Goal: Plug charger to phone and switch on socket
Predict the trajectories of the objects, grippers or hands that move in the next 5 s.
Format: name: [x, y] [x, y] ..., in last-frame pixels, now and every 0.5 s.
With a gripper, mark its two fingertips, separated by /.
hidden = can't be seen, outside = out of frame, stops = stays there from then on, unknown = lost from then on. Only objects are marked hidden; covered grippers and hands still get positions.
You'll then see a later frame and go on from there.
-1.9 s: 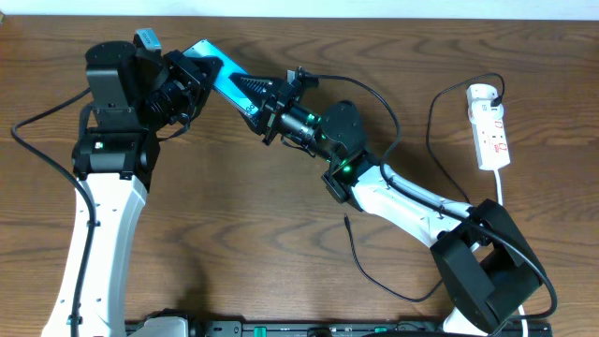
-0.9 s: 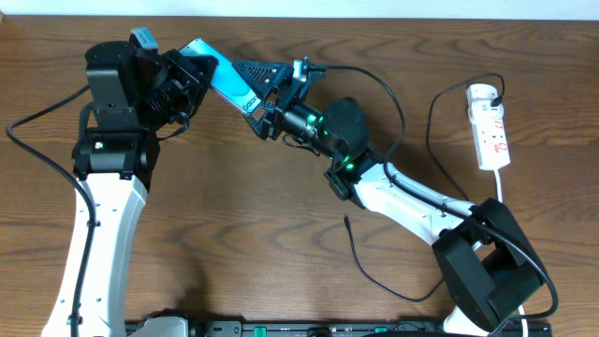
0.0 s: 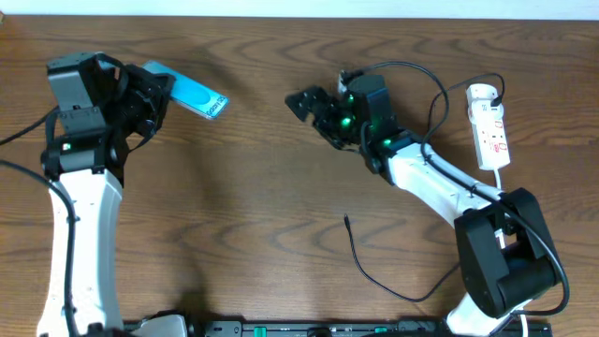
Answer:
blue Galaxy phone: [185, 90] [229, 98] [241, 104] [248, 115] [250, 121] stops
robot's left gripper: [173, 80]/[173, 78] [224, 89]/[224, 88] [238, 92]/[238, 91] [249, 101]/[249, 100] [251, 109]/[251, 108] stops
robot's right gripper: [288, 101]/[313, 122] [328, 144]/[369, 153] [350, 178]/[392, 176] [333, 214]/[371, 206] [338, 233]/[369, 228] [338, 234]/[363, 231] [343, 236]/[362, 234] [338, 231]/[355, 229] stops

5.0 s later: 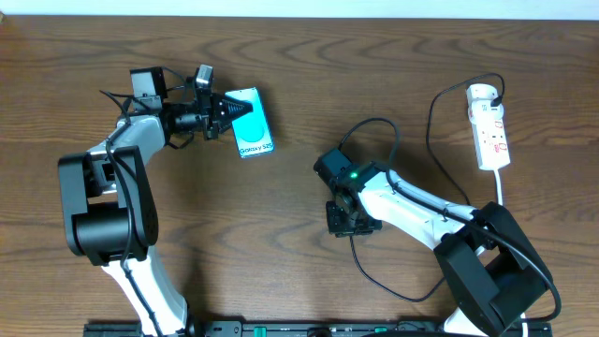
blue Galaxy phone: [250, 122] [250, 122] [250, 122] [249, 117] [247, 110] [246, 101] [243, 81] [239, 67] [241, 64] [251, 68] [251, 69]
black charging cable: [449, 180] [449, 180] [449, 180] [438, 183] [418, 188] [402, 191] [398, 186] [394, 183] stops
robot's left gripper: [251, 109]/[251, 108] [251, 109]/[251, 108] [251, 109]/[251, 108] [251, 109]/[251, 108] [251, 109]/[251, 108] [247, 83]/[247, 82] [243, 67]/[243, 66] [238, 47]/[238, 46] [237, 44]/[236, 44] [252, 52]/[252, 51] [253, 54]/[253, 54]
robot's right gripper: [340, 231]/[352, 230] [343, 230]/[348, 229] [345, 230]/[345, 230] [341, 231]/[341, 231] [283, 199]/[283, 199] [268, 181]/[268, 181] [272, 152]/[272, 152] [272, 129]/[272, 129] [271, 130]/[271, 130] [271, 131]/[271, 131] [265, 136]/[265, 136]

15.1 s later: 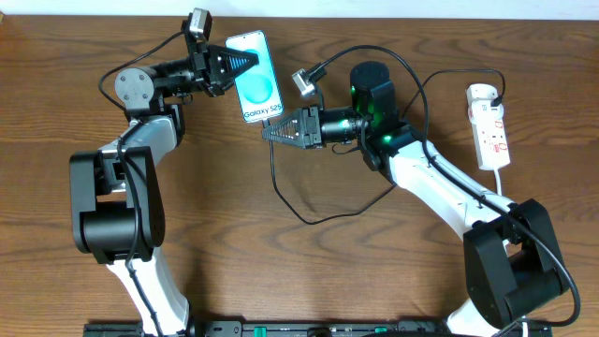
blue Galaxy phone: [255, 76] [255, 77] [255, 75] [256, 80] [257, 86] [239, 84] [225, 84] [227, 109] [226, 141] [222, 154] [221, 157]
black charging cable: [389, 184] [389, 185] [389, 184] [389, 185] [389, 186] [384, 183] [381, 181] [387, 186] [394, 196] [396, 200] [397, 201]
robot's left gripper: [258, 61]/[258, 61] [259, 63]/[259, 62] [258, 61]/[258, 60] [262, 70]/[262, 70] [263, 73]/[263, 73] [240, 67]/[240, 67] [220, 63]/[219, 61] [225, 100]/[225, 99] [224, 133]/[224, 132] [216, 147]/[217, 146] [212, 151]/[216, 147]
robot's right gripper: [265, 133]/[265, 133] [266, 133]/[266, 133] [267, 131]/[267, 131] [269, 119]/[273, 121] [266, 115]/[277, 120] [300, 95]/[308, 103] [315, 90]/[318, 97] stops

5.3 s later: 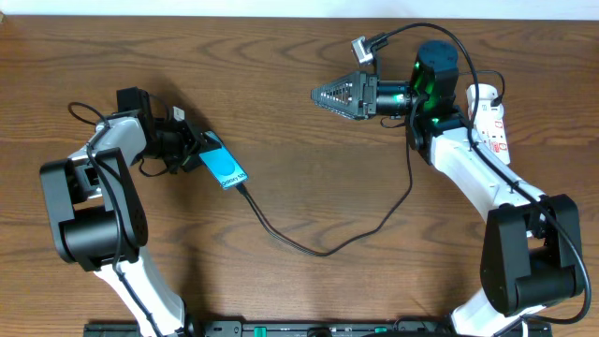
robot's left gripper: [210, 156]/[219, 146] [207, 167]/[218, 153] [201, 174]/[214, 160] [200, 177]/[213, 163] [197, 178]/[213, 162] [172, 147]/[200, 124] [151, 138]/[189, 120] [156, 137]/[191, 116] [161, 138]/[194, 115] stops
robot's right gripper: [313, 94]/[315, 101] [313, 94]/[315, 101] [312, 95]/[314, 101] [312, 95]/[314, 101] [312, 95]/[314, 101] [312, 95]/[314, 101] [353, 73]/[355, 87] [385, 93]/[414, 117] [513, 78]/[549, 108] [520, 101]/[548, 123] [491, 107]/[523, 116]

